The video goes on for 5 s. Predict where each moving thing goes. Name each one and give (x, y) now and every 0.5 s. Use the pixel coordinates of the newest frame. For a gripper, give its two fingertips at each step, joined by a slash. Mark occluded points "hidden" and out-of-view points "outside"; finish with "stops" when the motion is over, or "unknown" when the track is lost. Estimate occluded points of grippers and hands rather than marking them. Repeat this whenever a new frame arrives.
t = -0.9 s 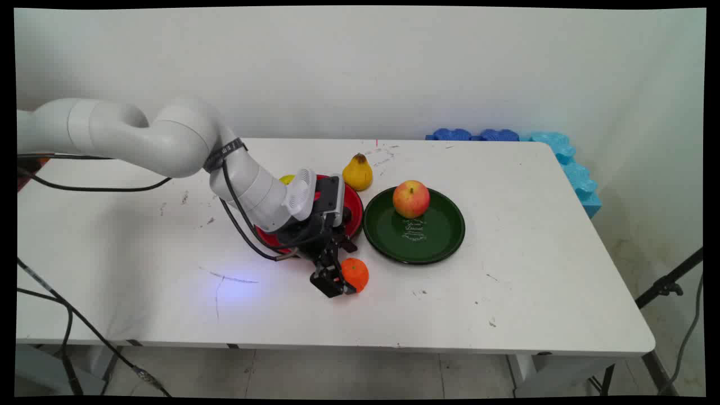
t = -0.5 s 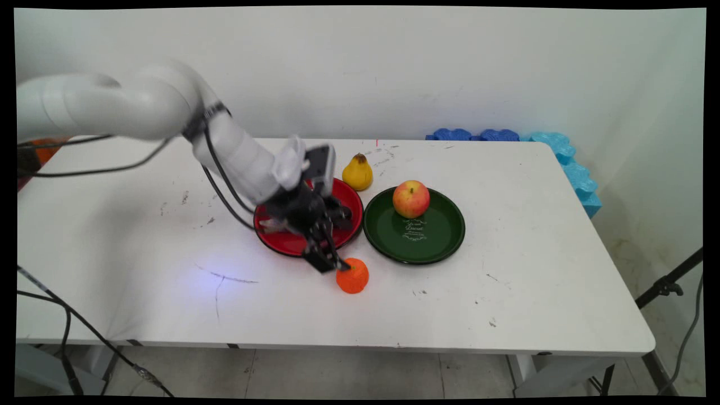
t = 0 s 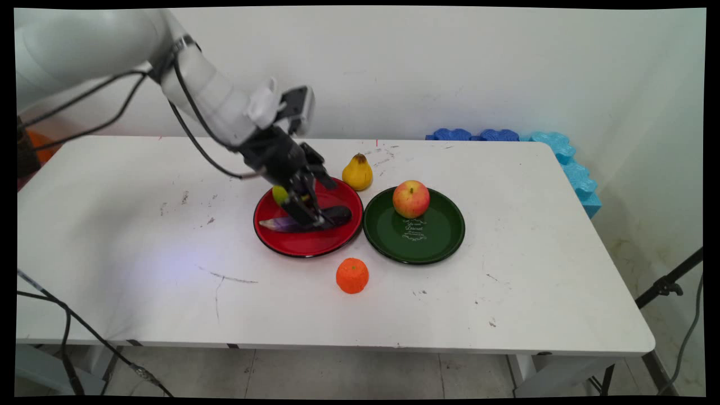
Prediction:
purple eggplant: (308, 220) (308, 220) (308, 220) (308, 220) (308, 220) (306, 215) (303, 209) (307, 227) (312, 246) (318, 268) (327, 295)
black robot gripper: (323, 222)/(334, 186) (307, 203)/(310, 169) (309, 211)/(309, 180) (315, 219)/(318, 191) (321, 221)/(322, 201) (322, 216)/(323, 202) (319, 209)/(320, 195) (325, 227)/(327, 212) (332, 246)/(334, 228) (338, 269)/(341, 251) (345, 300)/(349, 279)

